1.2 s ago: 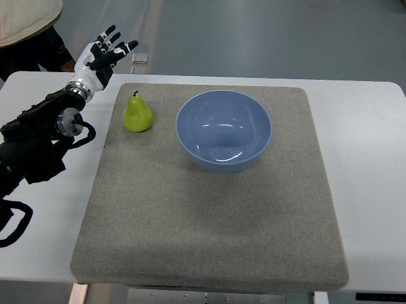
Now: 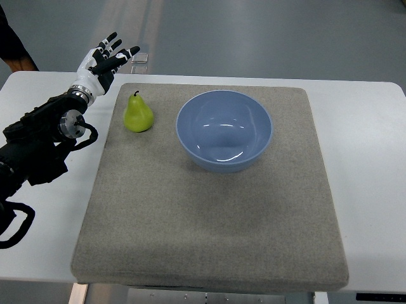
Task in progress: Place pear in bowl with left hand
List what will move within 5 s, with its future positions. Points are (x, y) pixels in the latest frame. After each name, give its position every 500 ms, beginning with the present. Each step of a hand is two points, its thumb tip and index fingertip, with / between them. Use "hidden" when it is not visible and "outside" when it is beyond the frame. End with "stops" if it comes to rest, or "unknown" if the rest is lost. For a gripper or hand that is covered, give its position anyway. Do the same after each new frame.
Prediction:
green pear: (138, 115) (138, 115) (138, 115) (138, 115) (138, 115) (138, 115) (137, 116) (136, 116) (136, 114) (151, 100) (183, 73)
black and white robot hand: (139, 48)/(116, 33) (146, 47)/(127, 25) (161, 57)/(150, 15) (147, 78)/(158, 36) (132, 109)/(158, 70) (125, 125)/(156, 92) (128, 134)/(157, 100) (129, 134)/(154, 105) (131, 132)/(150, 109) (145, 119)/(166, 94) (177, 95)/(199, 66)

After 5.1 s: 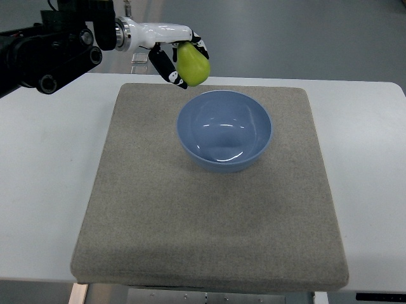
green pear: (193, 65) (217, 93) (231, 117) (235, 127) (233, 134) stops
black and white robot hand: (186, 88)/(209, 58) (209, 114)/(233, 87) (222, 137)/(247, 111) (226, 146)/(251, 121) (228, 143)/(261, 108) (222, 115)/(254, 72) (199, 77)/(214, 28) (170, 52)/(163, 5) (156, 48)/(136, 15) (146, 42)/(120, 23) (140, 38)/(117, 26)

